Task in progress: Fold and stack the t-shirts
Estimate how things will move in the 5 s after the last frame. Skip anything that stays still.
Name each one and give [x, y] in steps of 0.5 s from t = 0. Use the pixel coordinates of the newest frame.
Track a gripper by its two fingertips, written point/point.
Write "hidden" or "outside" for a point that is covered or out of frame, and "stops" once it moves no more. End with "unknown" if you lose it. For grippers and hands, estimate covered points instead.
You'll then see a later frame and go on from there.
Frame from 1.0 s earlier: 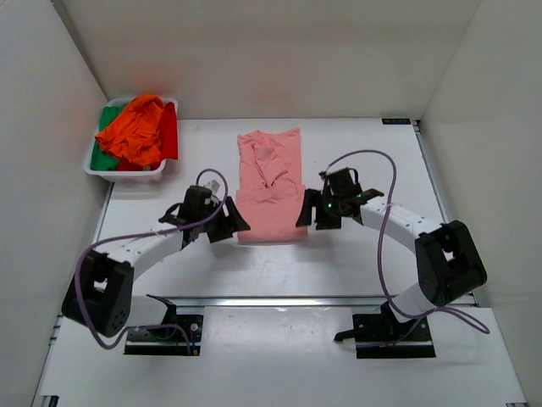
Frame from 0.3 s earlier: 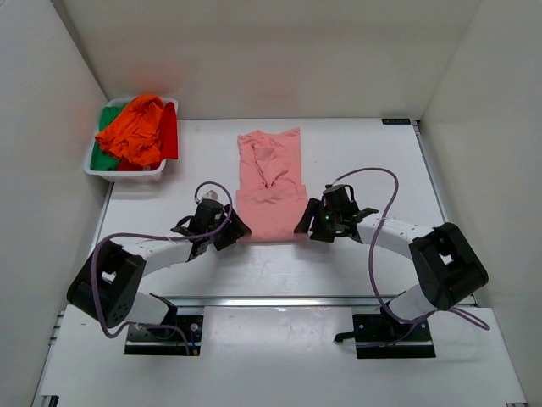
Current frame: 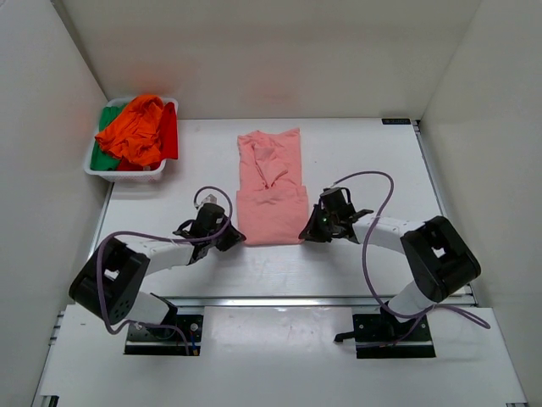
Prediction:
pink t-shirt: [271, 189] [277, 220] [280, 222] [282, 206] [288, 192] [289, 191] [313, 182] [340, 172] [379, 160] [402, 148] [402, 148]
robot's left gripper: [243, 237]/[243, 237] [238, 278]/[238, 278] [233, 236]/[233, 236] [246, 180]/[246, 180] [250, 156]/[258, 149] [238, 162]/[248, 152] [244, 189]/[254, 180] [232, 179]/[241, 170] [233, 190]/[243, 181] [236, 195]/[246, 186] [230, 204]/[249, 192]
robot's right gripper: [300, 237]/[300, 237] [301, 294]/[301, 294] [305, 245]/[305, 245] [317, 197]/[317, 197] [319, 161]/[326, 165] [319, 159]/[336, 167] [295, 180]/[313, 186] [321, 175]/[322, 175] [396, 159]/[397, 159] [412, 147]/[414, 147] [404, 126]/[432, 122]

